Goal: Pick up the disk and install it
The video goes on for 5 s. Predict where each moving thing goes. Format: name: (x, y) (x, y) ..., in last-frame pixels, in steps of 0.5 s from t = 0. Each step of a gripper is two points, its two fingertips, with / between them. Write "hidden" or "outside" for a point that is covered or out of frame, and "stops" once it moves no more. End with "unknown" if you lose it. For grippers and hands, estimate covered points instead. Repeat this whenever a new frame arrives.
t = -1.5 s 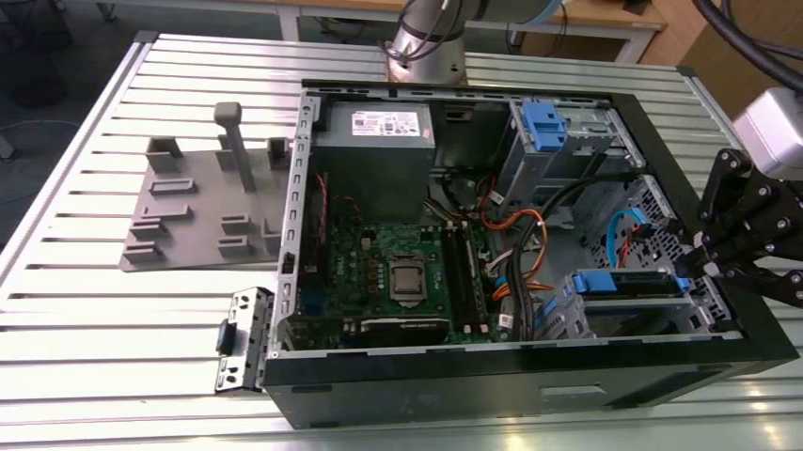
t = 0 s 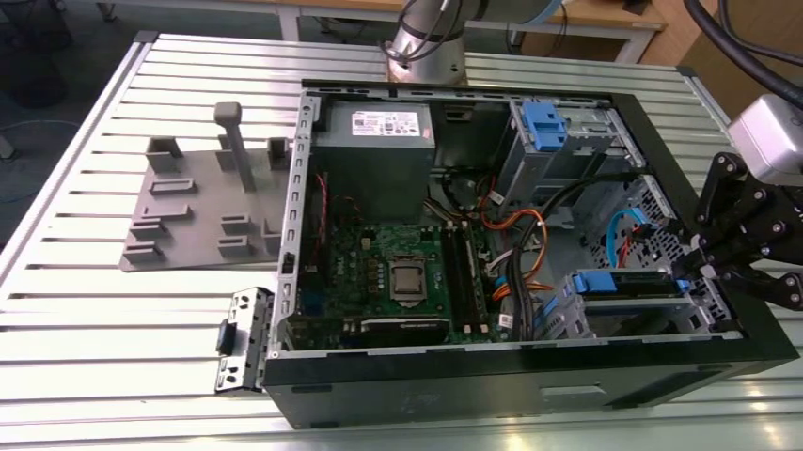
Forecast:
gripper: (685, 272)/(685, 272) (683, 265)/(688, 279) (679, 255)/(693, 289) (677, 249)/(690, 283) (675, 241)/(687, 273) (674, 231)/(686, 262) (672, 220)/(684, 250) (671, 210)/(683, 238) stops

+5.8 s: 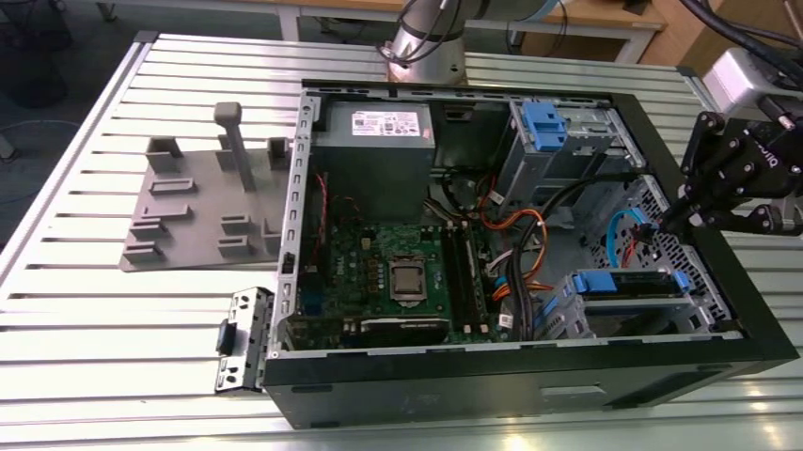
gripper: (673, 217)/(676, 224) (673, 217)/(676, 224) (673, 217)/(676, 224) (664, 218)/(667, 225) (666, 230)/(669, 237) (668, 242)/(671, 250) (668, 250)/(670, 256) (672, 259)/(675, 266) (669, 264)/(671, 270) (664, 266)/(667, 271) (660, 267)/(662, 273)

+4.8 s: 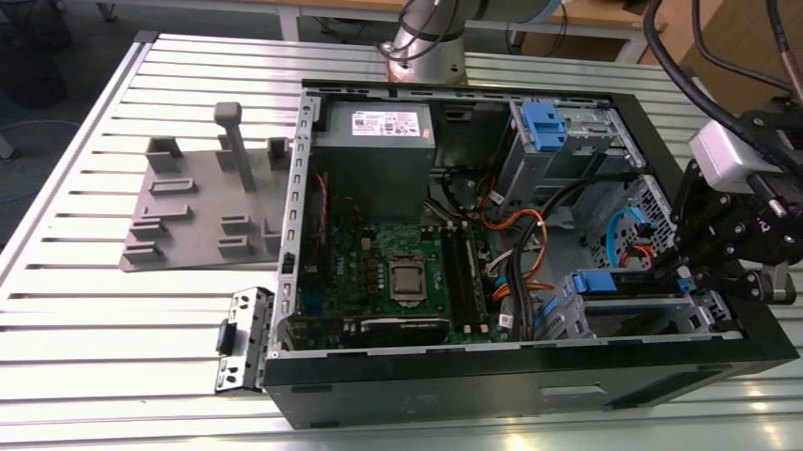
gripper: (662, 266)/(664, 272) (659, 268)/(661, 274) (658, 269)/(660, 275) (656, 270)/(659, 276) (656, 270)/(658, 276) (655, 266)/(659, 280) (662, 261)/(667, 274) (667, 256)/(672, 269) (672, 259)/(673, 259) (679, 257)/(679, 257) (685, 253)/(685, 254)

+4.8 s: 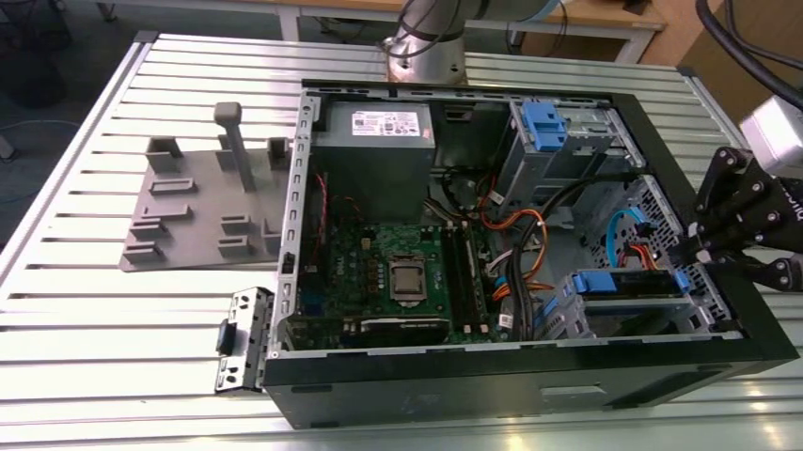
gripper: (683, 255)/(683, 256) (686, 251)/(686, 251) (686, 251)/(686, 251) (689, 259)/(689, 260) (690, 259)/(690, 260) (690, 259)/(690, 260) (689, 259)/(690, 260) (684, 247)/(695, 272) (682, 244)/(693, 269) (672, 231)/(682, 255) (665, 225)/(675, 248)

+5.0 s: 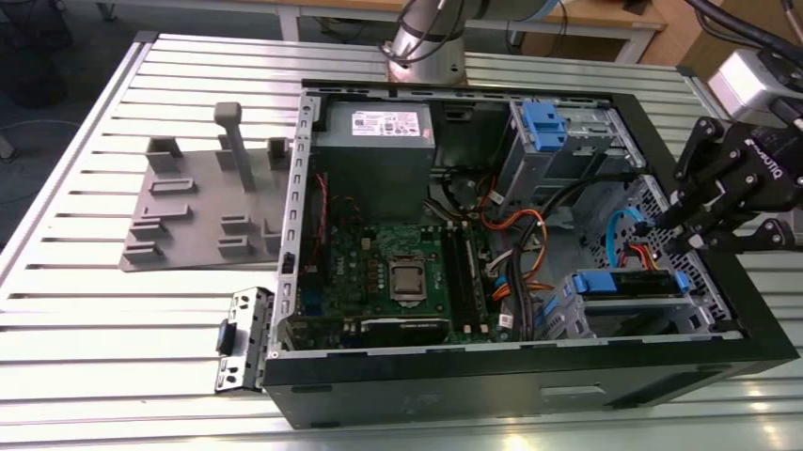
gripper: (665, 225)/(675, 248) (661, 225)/(672, 247) (663, 224)/(673, 247) (668, 219)/(679, 242) (663, 217)/(674, 240) (655, 217)/(665, 239) (648, 221)/(658, 244) (646, 224)/(655, 247) (646, 225)/(655, 246) (649, 233)/(651, 238) (649, 233)/(651, 238)

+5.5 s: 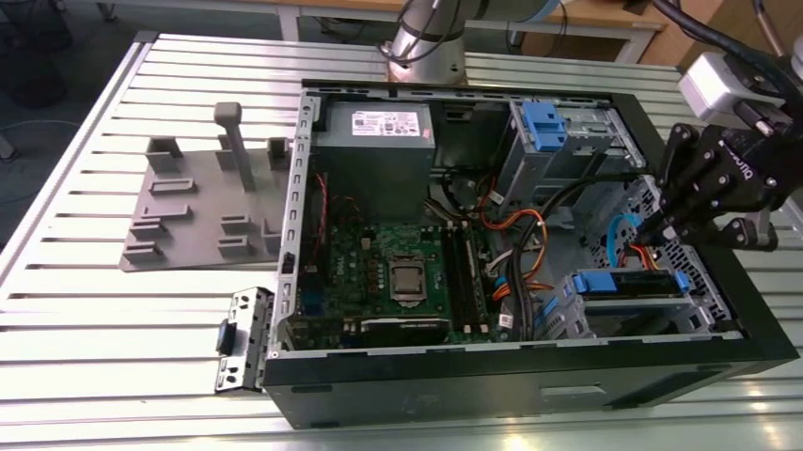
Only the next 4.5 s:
gripper: (648, 234)/(650, 240) (648, 244)/(650, 250) (645, 250)/(648, 256) (644, 252)/(647, 258) (647, 259)/(649, 265) (646, 264)/(649, 270) stops

